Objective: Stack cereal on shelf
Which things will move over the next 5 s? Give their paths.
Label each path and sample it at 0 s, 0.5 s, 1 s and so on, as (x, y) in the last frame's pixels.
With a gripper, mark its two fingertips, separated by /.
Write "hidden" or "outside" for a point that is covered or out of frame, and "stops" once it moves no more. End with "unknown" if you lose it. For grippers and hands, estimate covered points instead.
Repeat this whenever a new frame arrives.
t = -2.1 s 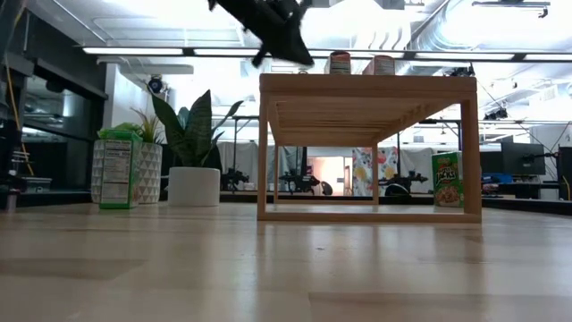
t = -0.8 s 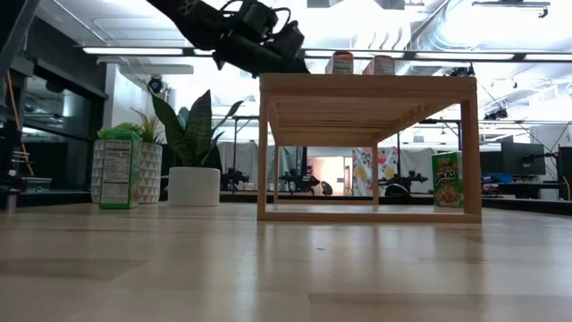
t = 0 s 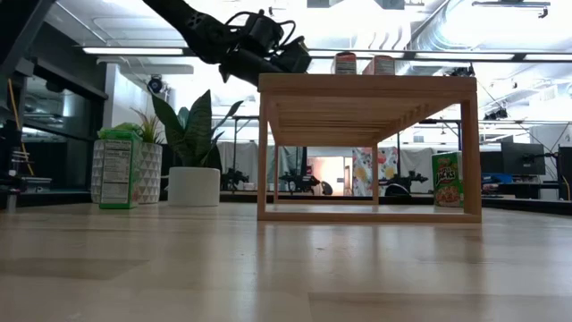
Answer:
robot's left gripper: (331, 107)/(331, 107) (333, 110)/(333, 110) (336, 107)/(336, 107) (339, 110)/(339, 110) (336, 111)/(336, 111) (345, 101)/(345, 101) (327, 95)/(327, 95) outside outside outside outside

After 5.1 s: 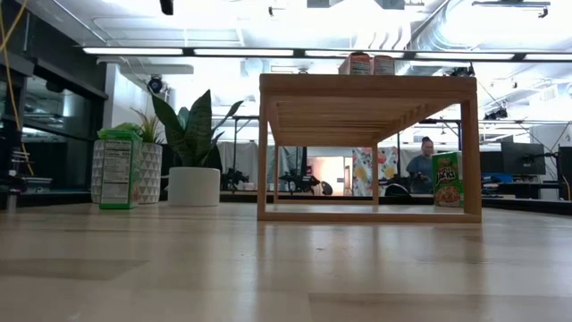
robot's left gripper: outside outside outside outside outside outside outside outside outside outside (247, 17)/(252, 4)
robot's right gripper: outside outside outside outside outside outside outside outside (333, 54)/(344, 59) (337, 62)/(348, 66) (338, 62)/(350, 67)

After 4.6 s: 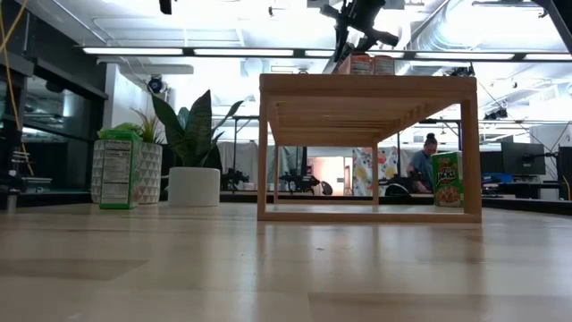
robot's left gripper: outside (255, 18)/(260, 6) (274, 46)/(280, 36) (274, 46)/(280, 36) (274, 46)/(280, 36) (274, 47)/(280, 37) (273, 50)/(279, 40) (266, 37)/(272, 27) (262, 33)/(269, 23) stops
robot's right gripper: (337, 62)/(348, 66) (340, 63)/(352, 68) (346, 67)/(357, 71) (350, 68)/(361, 72) (350, 68)/(362, 72) (350, 68)/(363, 72) (346, 68)/(363, 73) (333, 45)/(347, 53) (365, 30)/(367, 31) (357, 60)/(358, 61) (358, 65)/(358, 65)

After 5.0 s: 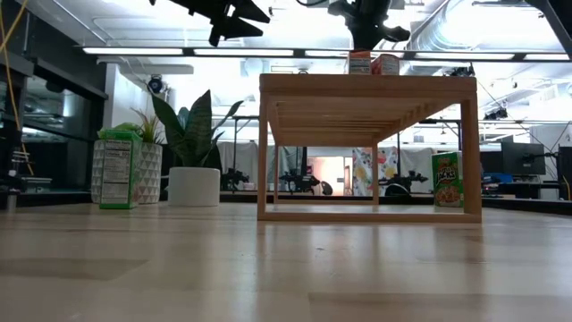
robot's left gripper: (263, 33)/(269, 21) (263, 33)/(269, 21) (263, 33)/(269, 21) (263, 33)/(269, 21) (263, 33)/(269, 21) (263, 33)/(269, 21) (263, 33)/(269, 21) (263, 33)/(269, 21) (252, 12)/outside (218, 12)/outside (161, 62)/(172, 49)
robot's right gripper: (358, 65)/(358, 65) (356, 71)/(356, 71) (351, 72)/(351, 72) (342, 50)/(342, 50) (335, 31)/(335, 31) (339, 45)/(339, 45) (343, 65)/(343, 65) (336, 62)/(336, 62) (334, 8)/(334, 8) outside outside

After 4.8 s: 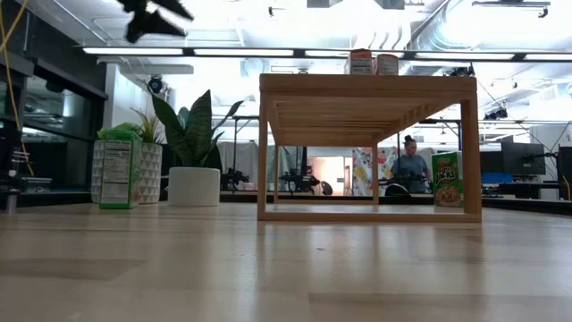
green Apple Jacks cereal box: (121, 169) (121, 169) (121, 169) (121, 169) (121, 169) (123, 165) (133, 106) (224, 18) (329, 25) (370, 32) (371, 40)
robot's left gripper: (187, 36)/(193, 22) (134, 83)/(154, 69) (107, 126)/(138, 116) (109, 138)/(143, 132) (107, 154)/(141, 153) (119, 159)/(138, 158) (122, 105)/(136, 97) (228, 9)/outside (331, 14)/(332, 5) (370, 16)/(373, 8) (367, 32)/(370, 22)

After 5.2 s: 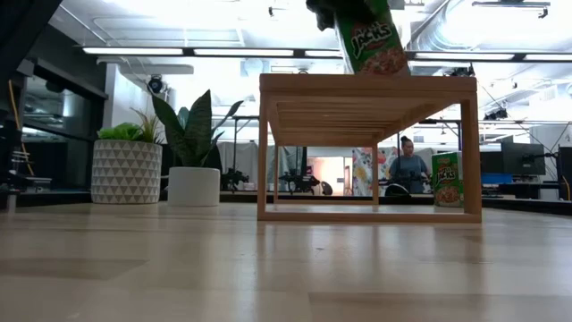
green Apple Jacks cereal box: (372, 43) (374, 44) (376, 45) (377, 46) (377, 46) (376, 46) (380, 44) (385, 42) (385, 42) (384, 42) (388, 43)
robot's left gripper: (366, 33)/(370, 23) (370, 24)/(377, 8) outside (295, 26)/(295, 26) (326, 62)/(326, 62) (345, 70)/(345, 70) (357, 53)/(357, 53) (366, 37)/(366, 37) (348, 79)/(348, 79) (359, 77)/(359, 77) (374, 91)/(374, 91)
robot's right gripper: outside outside outside outside (411, 34)/(411, 34) (394, 58)/(394, 58) (405, 62)/(405, 62) (400, 60)/(400, 60) (417, 50)/(417, 50) (422, 52)/(422, 52) (422, 52)/(422, 52)

